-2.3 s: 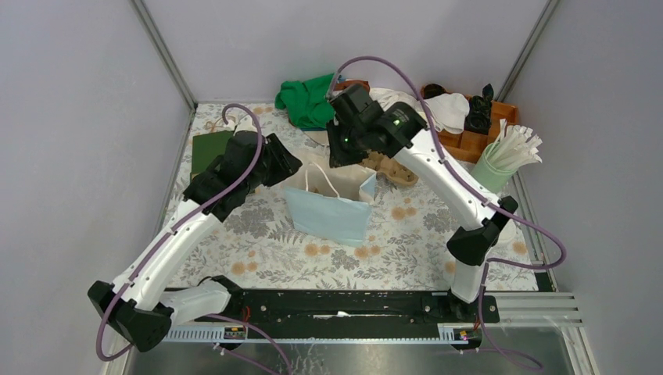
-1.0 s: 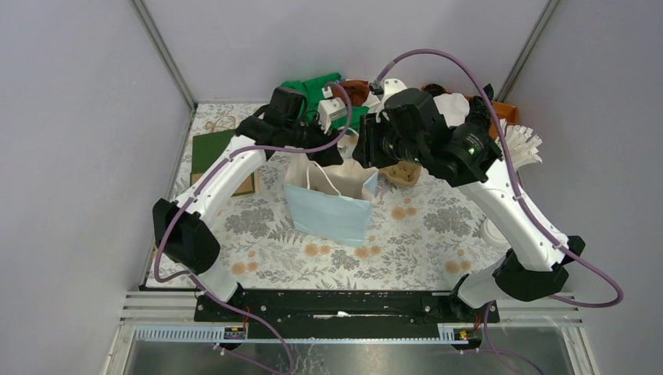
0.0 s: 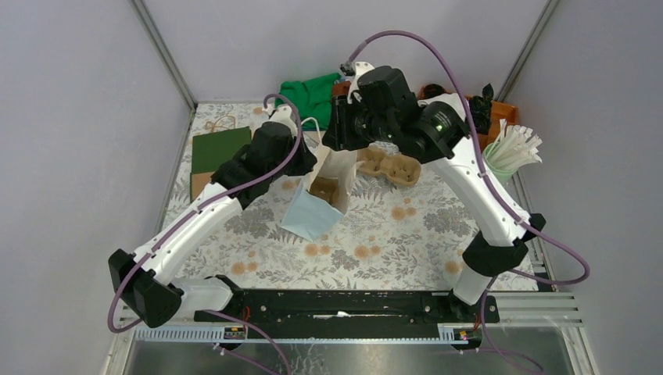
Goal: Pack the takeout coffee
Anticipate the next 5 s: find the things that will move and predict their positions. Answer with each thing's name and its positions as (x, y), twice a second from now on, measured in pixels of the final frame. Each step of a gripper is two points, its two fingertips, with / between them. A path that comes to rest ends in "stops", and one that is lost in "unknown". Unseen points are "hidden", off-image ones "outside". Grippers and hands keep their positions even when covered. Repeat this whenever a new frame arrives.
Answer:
light blue paper bag: (320, 193) (330, 189) (335, 188) (332, 187) (331, 187) (331, 187) (331, 187) (334, 182) (335, 180) (327, 185) (322, 187)
brown pulp cup carrier: (320, 200) (332, 198) (336, 198) (335, 198) (335, 198) (335, 198) (335, 198) (336, 190) (335, 185) (327, 188) (324, 190)
robot's left gripper: (315, 159)/(315, 159) (310, 157)/(310, 157) (296, 167)/(317, 155) (276, 113)/(300, 103) (319, 133)/(325, 131) (308, 145)/(319, 143) (304, 161)/(316, 159) (313, 155)/(313, 155) (315, 158)/(315, 158) (304, 155)/(304, 155) (309, 171)/(309, 171)
robot's right gripper: (323, 141)/(333, 139) (326, 164)/(326, 164) (350, 168)/(351, 168) (340, 164)/(341, 164) (340, 163)/(340, 163) (340, 164)/(340, 164) (340, 165)/(340, 165) (335, 154)/(335, 154) (318, 152)/(318, 152) (331, 173)/(331, 173) (327, 179)/(327, 179)

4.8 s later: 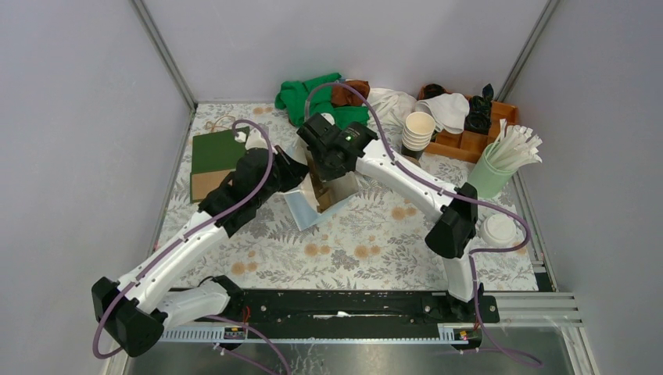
light blue paper bag: (319, 189) (327, 186) (332, 184) (333, 186) (331, 188) (330, 181) (346, 183) (358, 192) (353, 190) (346, 188) (346, 188)
brown pulp cup carrier: (321, 191) (330, 189) (335, 189) (335, 193) (333, 196) (332, 193) (347, 193) (357, 201) (353, 199) (348, 197) (347, 199)
robot's left gripper: (308, 168)/(308, 168) (307, 163)/(307, 163) (312, 159)/(312, 159) (312, 166)/(312, 166) (305, 180)/(305, 180) (311, 159)/(311, 159) (327, 166)/(327, 166) (340, 188)/(340, 188) (339, 190)/(339, 190) (328, 177)/(328, 177) (328, 173)/(328, 173)
robot's right gripper: (329, 177)/(329, 177) (329, 176)/(329, 176) (334, 184)/(334, 184) (328, 200)/(328, 200) (341, 206)/(341, 206) (336, 196)/(336, 196) (350, 192)/(350, 192) (351, 200)/(351, 200) (357, 198)/(357, 198) (359, 190)/(359, 190) (365, 196)/(365, 196)

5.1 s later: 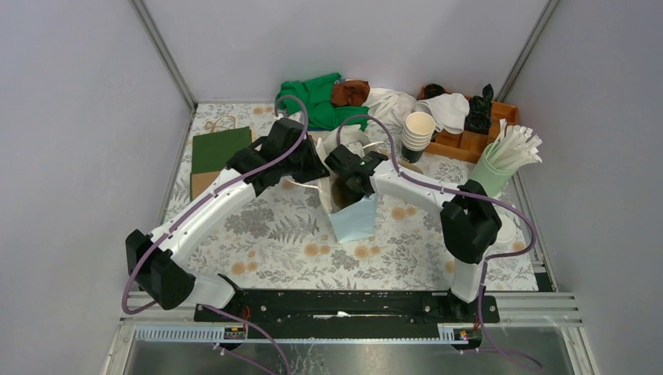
light blue paper bag: (346, 189) (344, 189) (342, 189) (341, 187) (341, 186) (340, 185) (338, 184) (333, 181) (326, 181) (323, 197) (329, 194)
brown pulp cup carrier: (347, 200) (345, 201) (344, 201) (344, 201) (343, 200) (341, 199) (338, 197) (331, 190) (323, 182) (327, 190) (333, 197)
robot's left gripper: (328, 173)/(328, 173) (326, 173)/(326, 173) (319, 173)/(319, 173) (317, 173)/(317, 173) (318, 171)/(318, 171) (320, 167)/(320, 167) (318, 167)/(318, 167) (314, 163)/(314, 163) (311, 166)/(311, 166) (312, 176)/(312, 176) (319, 175)/(319, 175)
robot's right gripper: (365, 197)/(365, 197) (359, 198)/(359, 198) (357, 207)/(357, 207) (354, 214)/(354, 214) (352, 215)/(352, 215) (347, 185)/(347, 185) (329, 121)/(336, 119) (355, 126)/(377, 123) (360, 156)/(379, 152) (356, 163)/(374, 158) (352, 144)/(371, 136)

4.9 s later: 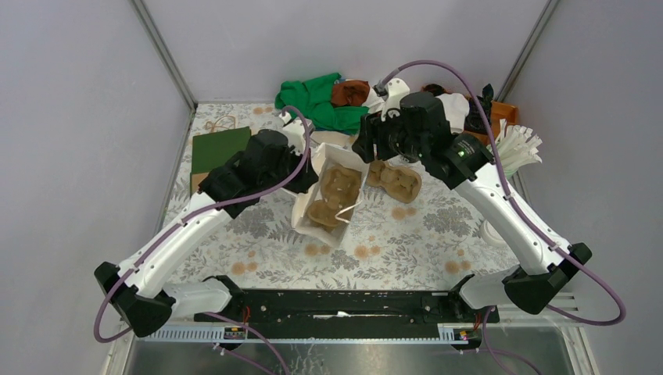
light blue paper bag: (329, 194) (327, 195) (324, 196) (323, 197) (317, 195) (292, 167) (281, 142) stops
brown pulp cup carrier: (334, 197) (331, 201) (329, 204) (328, 206) hidden (294, 178) (286, 159) (285, 156) (285, 156) hidden (285, 156)
robot's left gripper: (318, 177)/(318, 177) (315, 167)/(317, 168) (310, 148)/(330, 150) (279, 158)/(309, 156) (283, 175)/(307, 176) (269, 146)/(269, 146) (255, 121)/(262, 120) (251, 110)/(279, 105) (339, 99)/(359, 99) (370, 109)/(384, 106) (384, 119)/(392, 116)
robot's right gripper: (353, 147)/(372, 139) (339, 148)/(345, 144) (333, 152)/(333, 152) (360, 128)/(365, 127) (380, 129)/(403, 129) (403, 123)/(428, 126) (416, 129)/(430, 136) (428, 121)/(440, 129) (429, 122)/(437, 128) (430, 127)/(437, 132) (430, 134)/(430, 134)

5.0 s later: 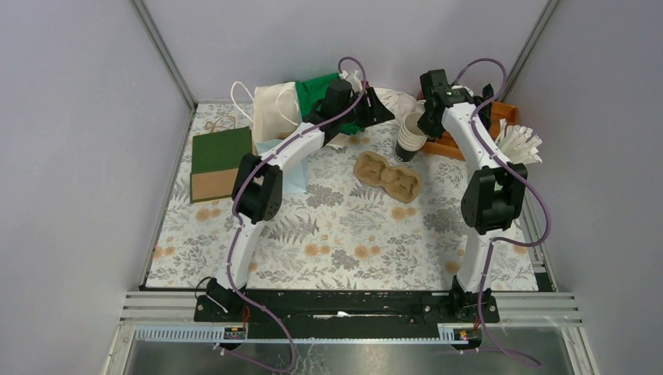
white paper cup: (413, 127) (409, 131) (407, 132) (406, 130) (404, 129) (404, 129) (409, 129) (413, 129) (417, 133) (387, 161) (362, 186)
robot's left gripper: (385, 119)/(393, 115) (386, 124)/(392, 121) (386, 131)/(394, 127) (385, 132)/(392, 128) (385, 133)/(392, 129) (384, 134)/(391, 130) (387, 134)/(395, 132) (390, 135)/(400, 133) (384, 125)/(397, 123) (343, 134)/(364, 135) (300, 153)/(328, 151)
robot's right gripper: (429, 135)/(430, 135) (422, 141)/(427, 144) (420, 137)/(426, 141) (417, 130)/(423, 134) (418, 135)/(418, 135) (418, 133)/(418, 133) (422, 133)/(422, 133) (429, 116)/(429, 116) (441, 114)/(441, 114) (393, 173)/(393, 173) (375, 184)/(375, 184)

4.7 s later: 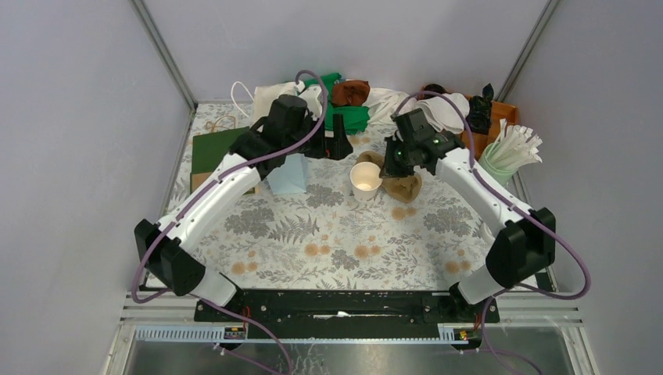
robot's left gripper: (324, 145)/(351, 148) (288, 154)/(317, 151) (276, 162)/(306, 159) (280, 169)/(309, 167) (301, 170)/(329, 175) (327, 180)/(354, 190) (331, 174)/(357, 182) (332, 181)/(357, 188) (331, 185)/(356, 193) stops
robot's right gripper: (381, 175)/(381, 175) (374, 185)/(374, 185) (372, 184)/(389, 183) (420, 172)/(452, 179) (463, 171)/(492, 188) (458, 193)/(483, 214) (488, 198)/(509, 222) (494, 208)/(514, 232) (489, 209)/(509, 233) (492, 211)/(512, 234) (493, 217)/(511, 240)

